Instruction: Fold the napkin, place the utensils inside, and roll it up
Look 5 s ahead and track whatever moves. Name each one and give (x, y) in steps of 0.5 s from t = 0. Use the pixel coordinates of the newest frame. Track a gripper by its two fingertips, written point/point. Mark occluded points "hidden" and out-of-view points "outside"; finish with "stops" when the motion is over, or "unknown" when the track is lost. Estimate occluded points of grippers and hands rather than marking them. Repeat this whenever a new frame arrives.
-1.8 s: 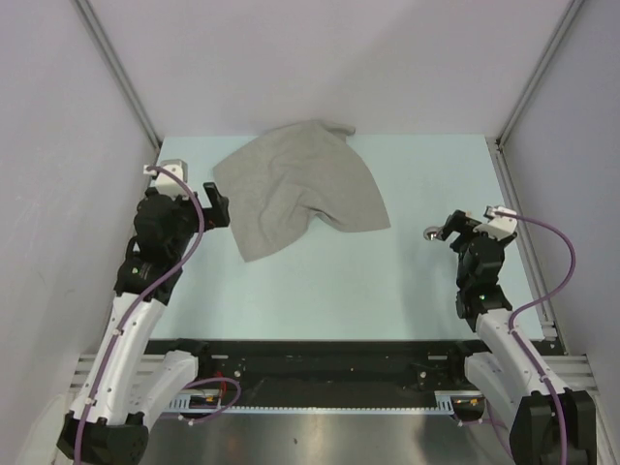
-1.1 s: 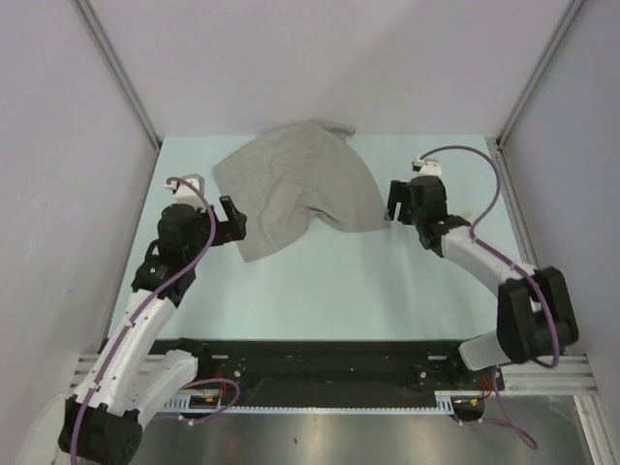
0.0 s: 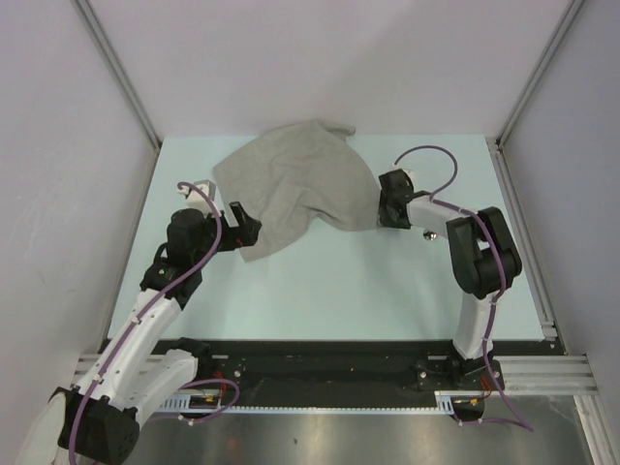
grey cloth napkin: (298, 186) (307, 194) (316, 202) (323, 210) (325, 211) (325, 212) (324, 210) (321, 209) (320, 214) (324, 230) (327, 245)
robot's left gripper: (229, 226)/(259, 222) (230, 228)/(260, 224) (237, 232)/(266, 229) (247, 274)/(274, 270) (251, 291)/(267, 288) (264, 289)/(269, 288) (259, 277)/(259, 277) (237, 259)/(237, 259) (239, 268)/(239, 268) (232, 282)/(254, 276) (225, 205)/(252, 193)
robot's right gripper: (384, 223)/(397, 224) (388, 221)/(388, 221) (410, 231)/(410, 231) (435, 246)/(435, 246) (435, 248)/(435, 248) (431, 248)/(431, 248) (431, 246)/(431, 246) (436, 238)/(436, 238) (441, 241)/(441, 241) (442, 251)/(458, 256) (407, 243)/(433, 249)

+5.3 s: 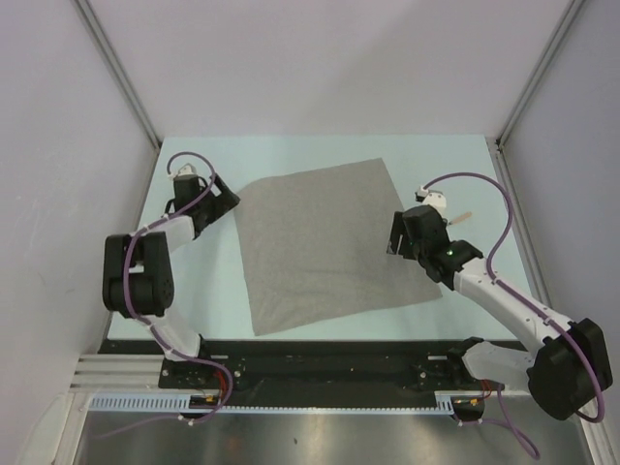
robot's left gripper: (217, 214)/(238, 199) (232, 202)/(249, 186) (243, 180)/(255, 167) (227, 185)/(244, 171) (226, 187)/(241, 174) (238, 185)/(246, 177) (247, 185)/(247, 185) (272, 202)/(272, 202) (274, 194)/(285, 190) (260, 204)/(277, 201) (264, 223)/(280, 217)
robot's right gripper: (393, 241)/(419, 245) (386, 244)/(412, 247) (383, 242)/(408, 244) (381, 244)/(407, 246) (378, 243)/(404, 245) (378, 238)/(404, 240) (379, 239)/(405, 242) (379, 241)/(406, 243) (379, 247)/(406, 249) stops

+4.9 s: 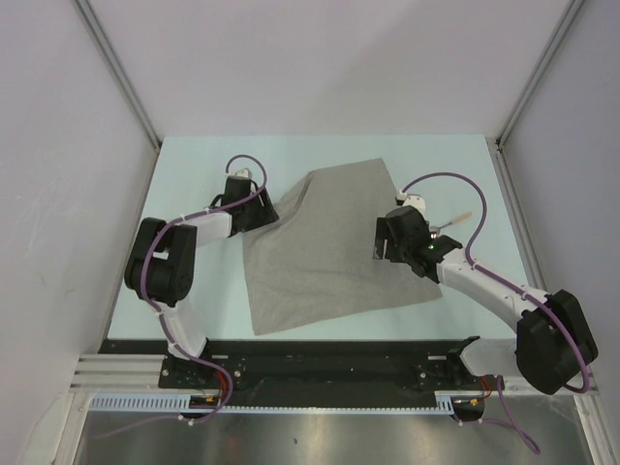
grey cloth napkin: (331, 248) (331, 248) (333, 249) (335, 251) (349, 259) (360, 264) (362, 265) stops
robot's left gripper: (261, 223)/(278, 217) (272, 219)/(278, 215) (277, 221)/(277, 221) (304, 216)/(304, 216) (361, 250)/(361, 250) (403, 271)/(403, 271) (424, 278)/(424, 278) (432, 279)/(432, 279) (436, 287)/(436, 287) (428, 293)/(443, 288) (410, 301)/(426, 302)
robot's right gripper: (377, 248)/(404, 250) (378, 252)/(404, 253) (379, 251)/(405, 252) (384, 249)/(411, 251) (392, 240)/(420, 243) (396, 241)/(425, 245) (399, 241)/(429, 245) (405, 244)/(435, 248) (407, 244)/(437, 248) (408, 242)/(439, 247) (430, 230)/(458, 243)

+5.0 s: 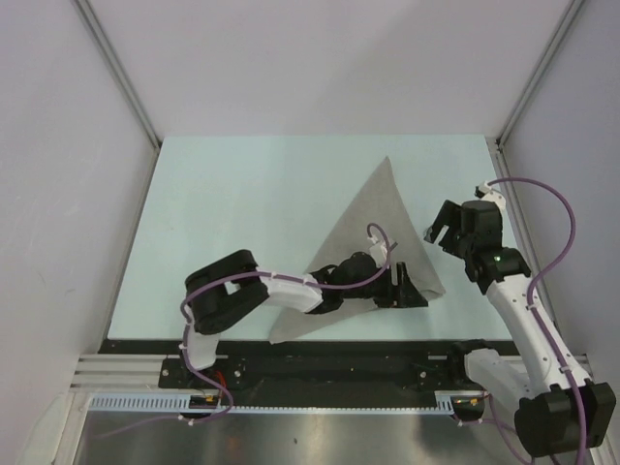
robot's left gripper: (412, 302)/(427, 302) (330, 282)/(351, 286) (304, 294)/(322, 292) (296, 295)/(315, 292) (287, 294)/(307, 293) (287, 286)/(308, 286) (301, 309)/(319, 313) (289, 321)/(308, 323) (287, 320)/(306, 322) (283, 318)/(302, 319) (277, 317)/(298, 317)
robot's right gripper: (430, 230)/(458, 243) (415, 243)/(439, 255) (396, 252)/(420, 262) (396, 245)/(419, 255) (391, 247)/(415, 255) (395, 255)/(421, 263) (397, 275)/(423, 285) (395, 282)/(422, 291) stops

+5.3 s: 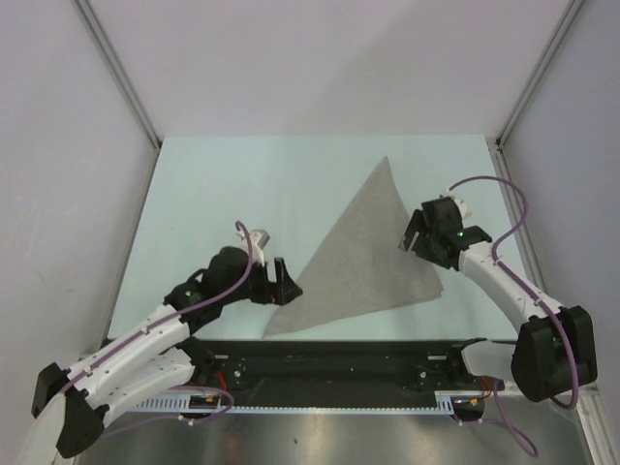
spoon with wooden handle: (449, 225) (449, 225) (445, 220) (431, 216) (397, 231) (361, 247) (345, 242) stops
robot's left gripper: (276, 287)/(300, 290) (257, 236)/(286, 241) (250, 238)/(279, 244) (253, 239)/(282, 245) (264, 239)/(290, 244) (259, 236)/(286, 243) (256, 235)/(283, 242) (252, 233)/(280, 240) (253, 244)/(280, 250) (257, 304)/(279, 302) (261, 324)/(282, 319)
robot's right gripper: (404, 246)/(431, 258) (434, 231)/(455, 245) (435, 216)/(442, 222) (430, 217)/(430, 217) (382, 229)/(382, 229) (359, 244)/(359, 244) (347, 245)/(348, 245) (328, 240)/(343, 242) (382, 233)/(398, 240) (400, 242)/(415, 249) (400, 240)/(414, 247)

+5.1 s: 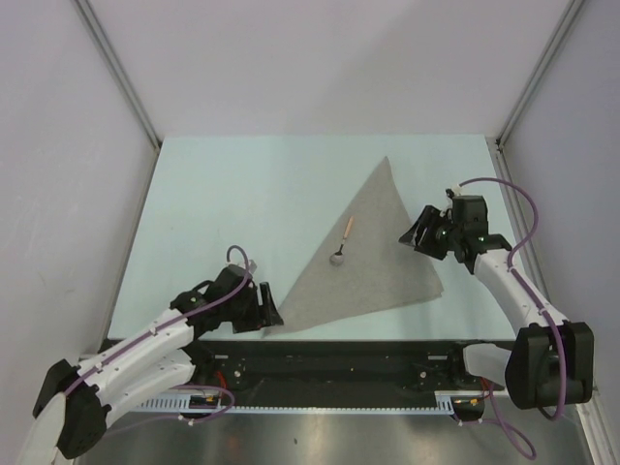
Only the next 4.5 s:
grey cloth napkin: (363, 264) (363, 264) (363, 264) (363, 264) (367, 260) (374, 253) (378, 246) stops
robot's left gripper: (260, 326)/(281, 321) (261, 330)/(275, 326) (263, 334)/(275, 331) (270, 331)/(272, 331) (284, 315)/(284, 315) (330, 258)/(330, 258) (356, 213)/(356, 213) (363, 201)/(363, 201) (353, 206)/(370, 203) (324, 220)/(341, 218)
robot's right gripper: (401, 239)/(415, 246) (404, 239)/(418, 246) (405, 240)/(419, 248) (406, 242)/(419, 249) (407, 243)/(421, 250) (408, 247)/(422, 255) (411, 250)/(426, 257) stops

